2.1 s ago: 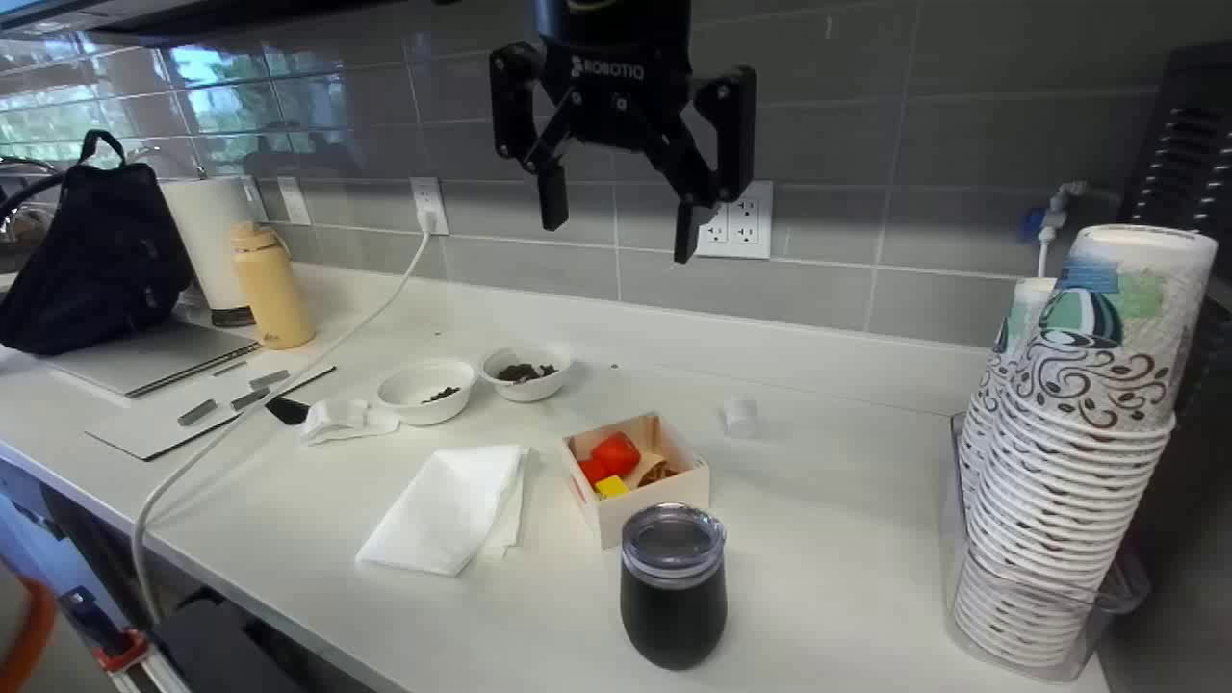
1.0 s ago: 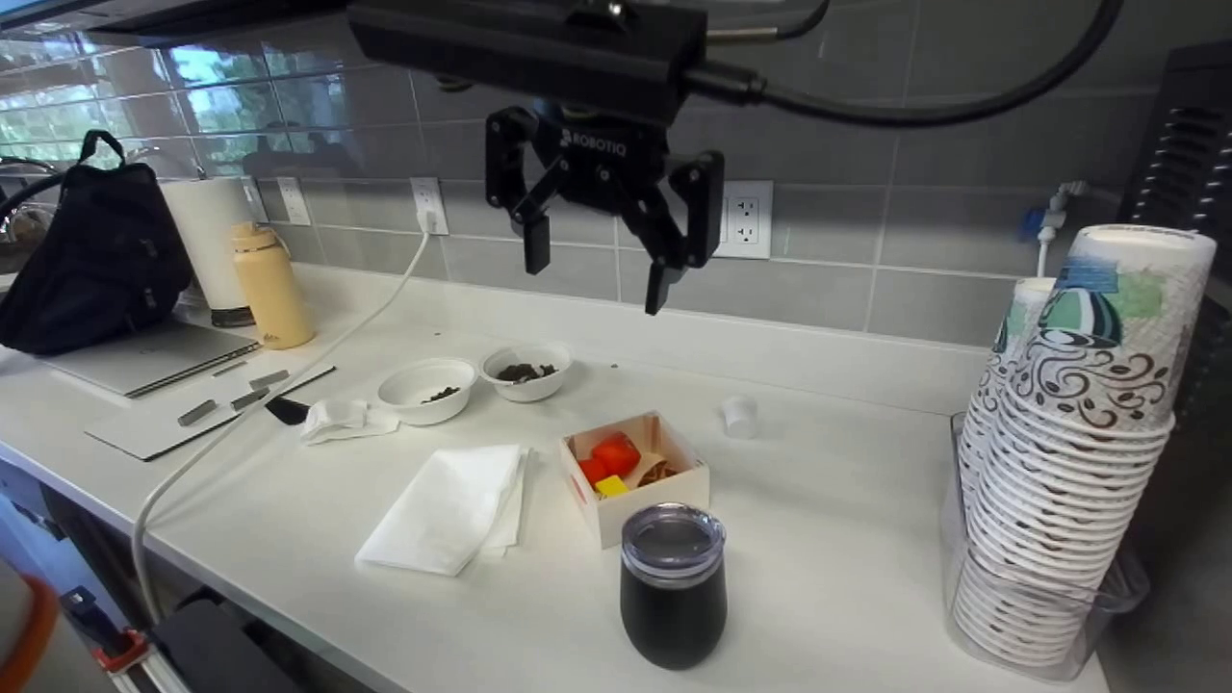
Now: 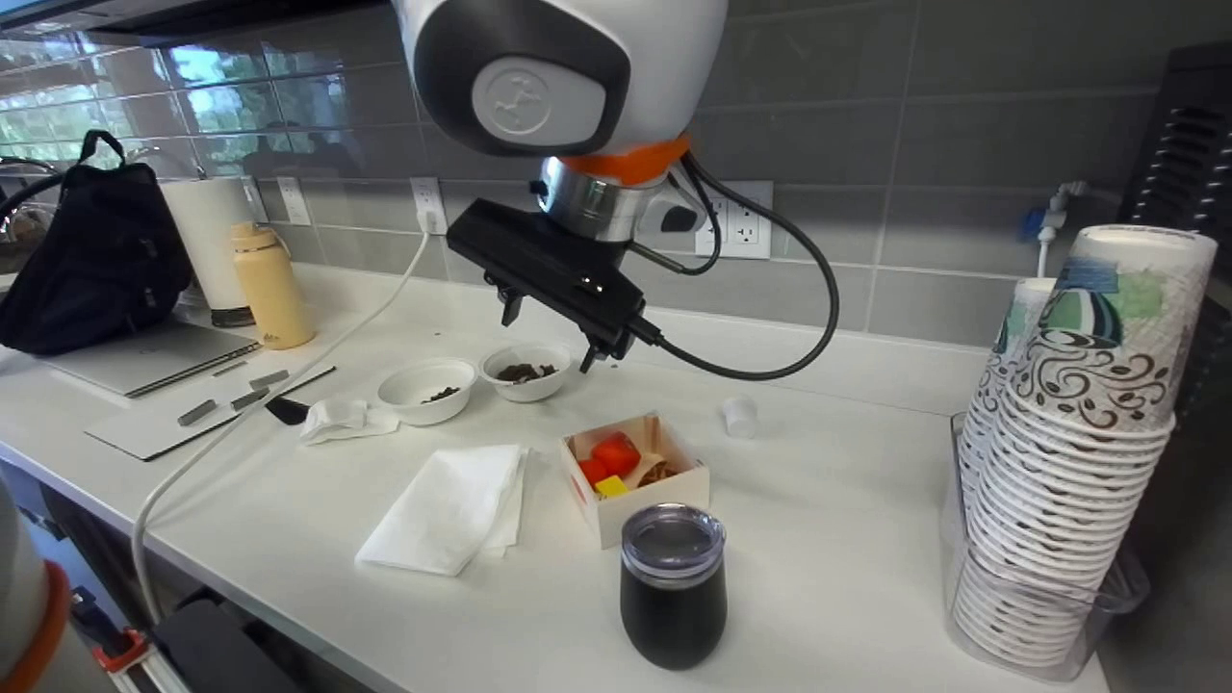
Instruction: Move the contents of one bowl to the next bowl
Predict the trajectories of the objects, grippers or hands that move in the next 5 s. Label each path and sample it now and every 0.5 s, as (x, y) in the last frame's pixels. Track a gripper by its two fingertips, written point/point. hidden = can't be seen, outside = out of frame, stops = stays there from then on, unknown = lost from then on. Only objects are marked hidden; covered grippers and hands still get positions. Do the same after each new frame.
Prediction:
gripper: (583, 367)/(512, 326) (560, 372)/(497, 333) (547, 393)/(489, 358) (533, 411)/(479, 376) (534, 411)/(483, 377) (533, 411)/(486, 378) (514, 405)/(495, 391) (505, 399)/(502, 397) (505, 395)/(502, 394) (520, 381)/(517, 380) (534, 380)/(531, 379)

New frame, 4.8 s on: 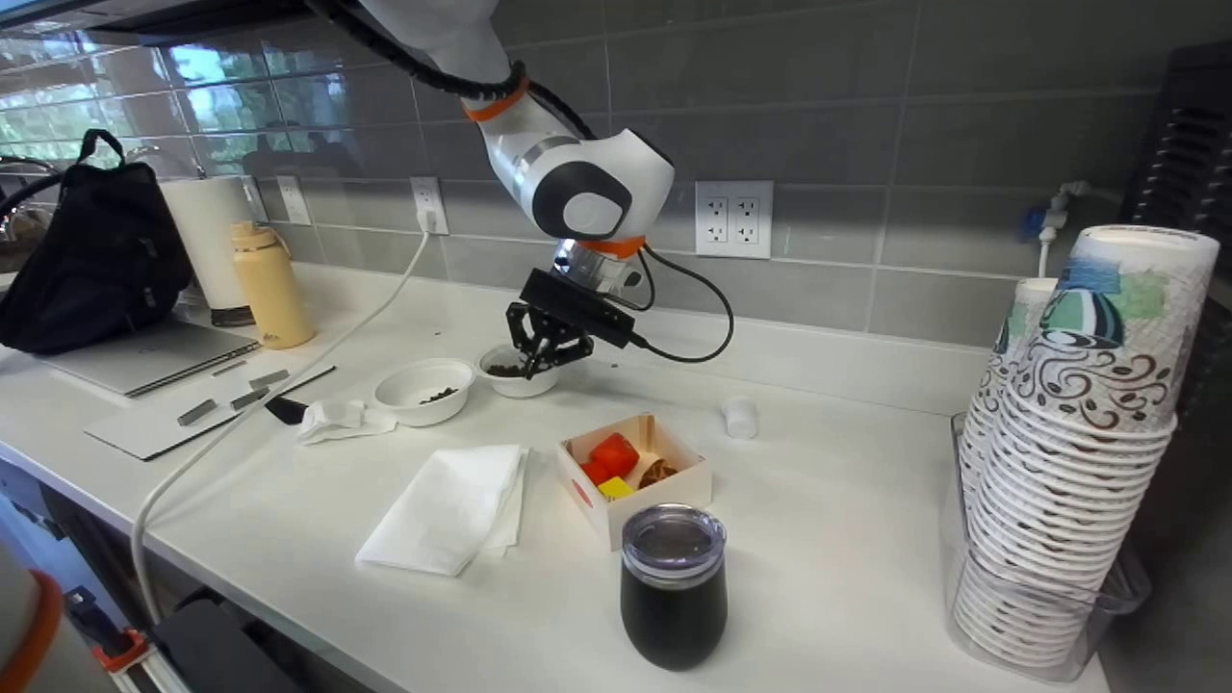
gripper: (528, 378)/(525, 377) (550, 379)/(547, 378) (554, 381)/(551, 380) (536, 392)/(533, 392) (536, 376)/(533, 377) (543, 385)/(540, 386) (556, 373)/(553, 374) (560, 372)/(557, 372) (550, 375)/(547, 376) (554, 369)/(551, 370) (551, 380)/(549, 381)

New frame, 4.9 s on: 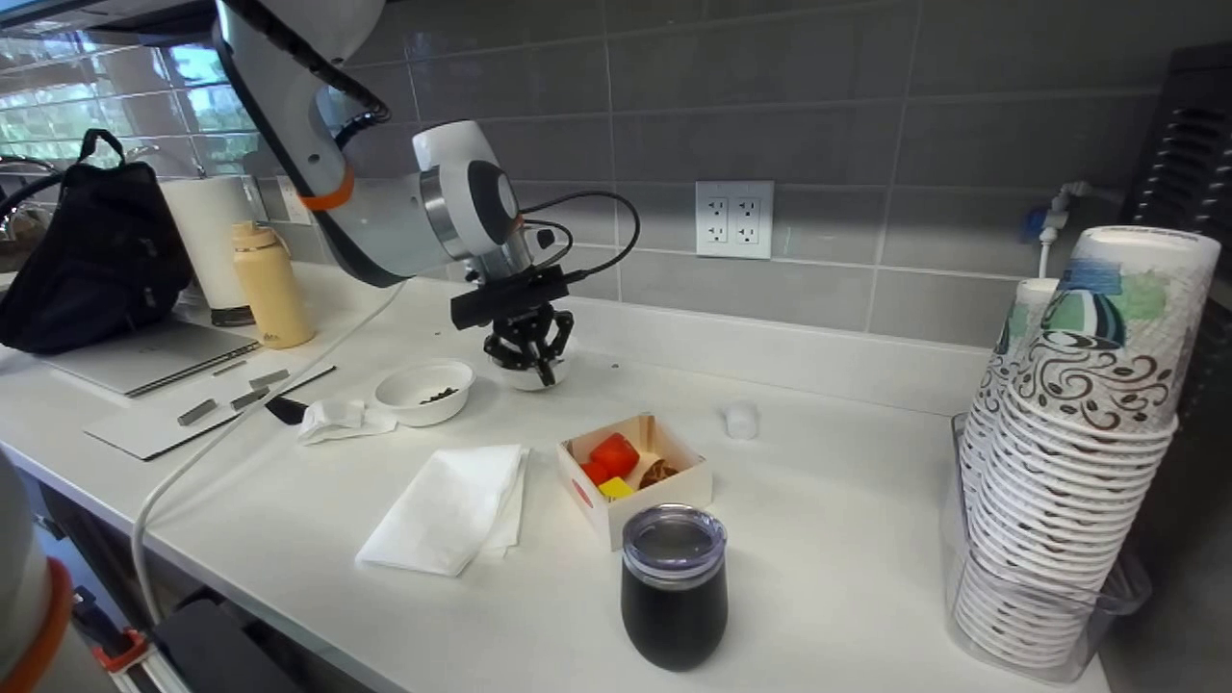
metal spoon: hidden hidden (500, 379) (486, 382) (472, 385) (455, 387) (439, 389) (424, 389) (410, 391) (398, 390) (392, 372)
white bowl with many dark beans: (527, 364) (520, 366) (500, 372) (478, 377) (456, 383) (438, 387) (427, 389) (423, 389) (415, 390) stops
white bowl with few dark beans: (424, 391) (422, 391) (402, 398) (377, 408) (352, 418) (331, 425) (318, 429) (315, 430) (306, 433) stops
crumpled white napkin: (346, 420) (345, 420) (321, 425) (295, 433) (270, 441) (248, 448) (235, 452) (232, 453) (223, 455) stops
black-tipped brush with white handle: (323, 418) (323, 418) (314, 420) (305, 421) (296, 422) (290, 422) stops
gripper: (552, 380)/(549, 381) (542, 383)/(540, 384) (521, 391)/(518, 392) (508, 396)/(505, 395) (490, 398)/(487, 397) (475, 400)/(472, 399) (461, 401)/(458, 400) (448, 398)/(445, 396) (434, 404)/(431, 402) (421, 401)/(419, 399) (416, 388)/(414, 386)

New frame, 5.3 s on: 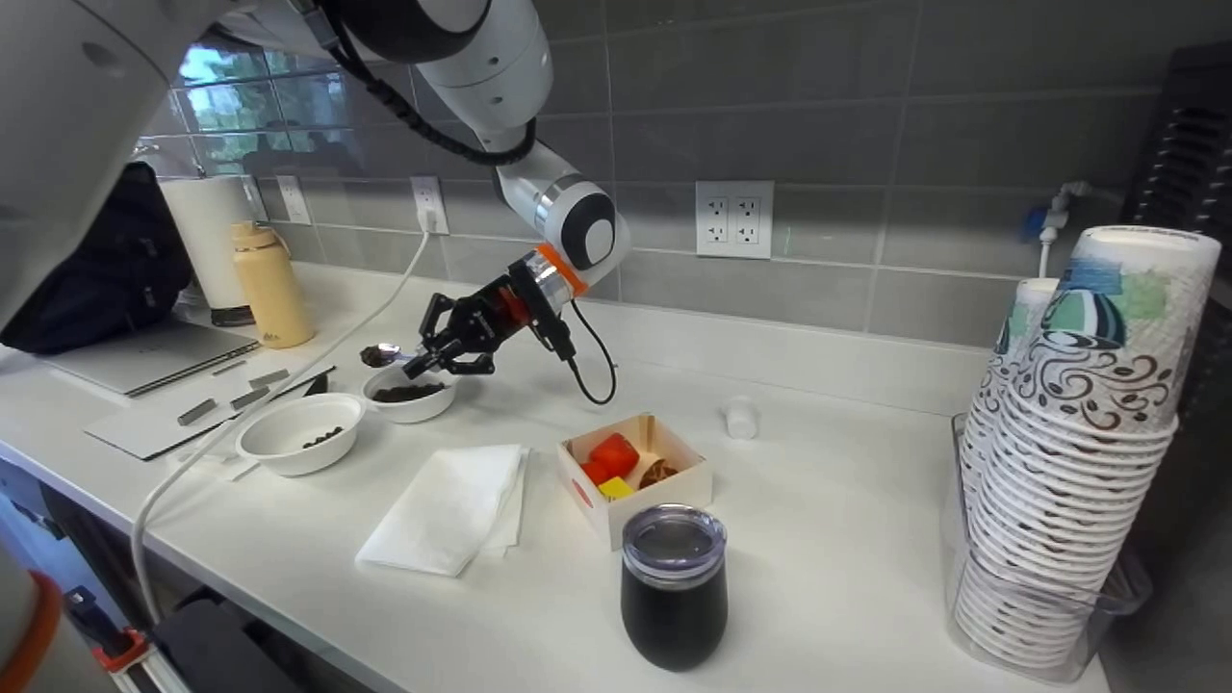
metal spoon: (389, 358) (372, 359) (361, 374) (366, 392) (368, 400) (372, 403) (368, 397) (351, 391) (346, 400) (358, 411) (358, 402)
gripper: (410, 378)/(407, 375) (396, 379)/(394, 377) (384, 393)/(381, 390) (383, 411)/(380, 409) (383, 420)/(380, 418) (384, 428)/(381, 426) (383, 419)/(380, 418) (362, 413)/(359, 411) (355, 424)/(351, 423) (368, 438)/(365, 438) (369, 426)/(366, 426)

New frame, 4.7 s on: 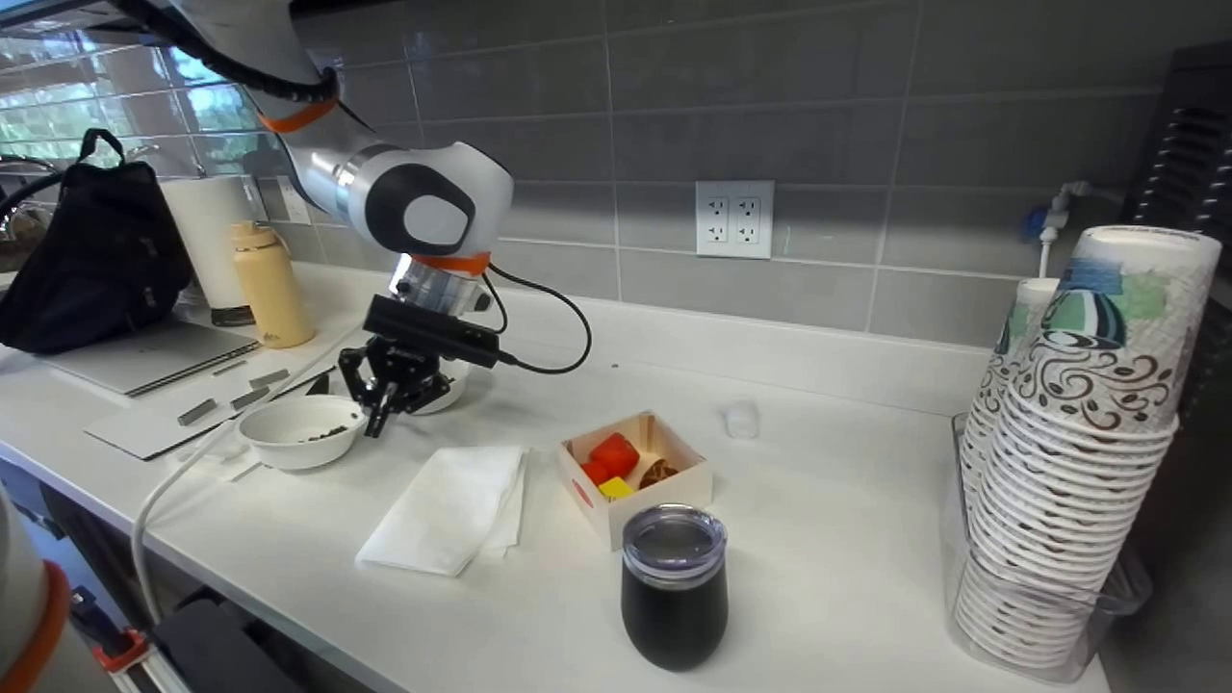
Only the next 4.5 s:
metal spoon: (366, 412) (353, 394) (366, 387) (387, 389) (407, 392) (424, 393) (429, 390) stops
gripper: (374, 435)/(371, 434) (354, 415)/(351, 414) (370, 407)/(366, 406) (393, 400)/(390, 399) (414, 408)/(412, 406) (437, 411)/(435, 409) (447, 411)/(441, 408) (464, 410)/(425, 392) (479, 392)/(422, 367) (469, 383)/(404, 360)

